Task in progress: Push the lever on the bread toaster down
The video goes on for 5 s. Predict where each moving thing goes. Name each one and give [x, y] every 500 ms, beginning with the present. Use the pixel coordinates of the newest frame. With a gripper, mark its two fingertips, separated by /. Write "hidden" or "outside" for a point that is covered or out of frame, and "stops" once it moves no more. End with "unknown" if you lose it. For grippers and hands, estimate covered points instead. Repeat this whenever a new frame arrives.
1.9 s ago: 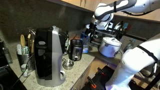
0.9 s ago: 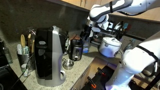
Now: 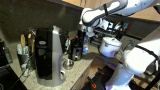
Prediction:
gripper: [80, 46]/[76, 48] [80, 49]/[77, 52] [81, 48]/[78, 54] [80, 46]/[78, 53] [79, 45]/[77, 52] [75, 45]/[72, 52] [75, 45]/[72, 52] [76, 47]/[73, 55] [75, 47]/[73, 55] [75, 49]/[73, 56] [76, 49]/[74, 56]

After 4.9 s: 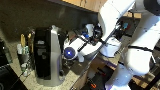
black and silver drink machine: [49, 57] [49, 57] [49, 57] [48, 57] [47, 57] [47, 57] stops
gripper: [76, 49]/[74, 56] [76, 51]/[75, 54] [76, 51]/[76, 53] [76, 51]/[76, 53] [76, 52]/[76, 53] [76, 52]/[76, 54] [76, 53]/[75, 54] [76, 54]/[75, 55] [76, 54]/[76, 55] [77, 55]/[76, 57] [77, 56]/[76, 57]

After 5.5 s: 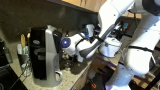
gripper: [77, 56]/[76, 57] [77, 56]/[76, 57] [77, 57]/[76, 59] [77, 57]/[76, 59] [76, 57]/[76, 59] [76, 57]/[76, 59] [77, 56]/[76, 61] [76, 55]/[74, 63] [76, 55]/[73, 62] [75, 55]/[71, 61] [73, 54]/[69, 60]

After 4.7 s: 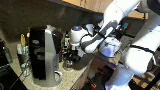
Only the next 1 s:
gripper: [74, 55]/[70, 61] [72, 53]/[68, 58] [72, 50]/[67, 54]

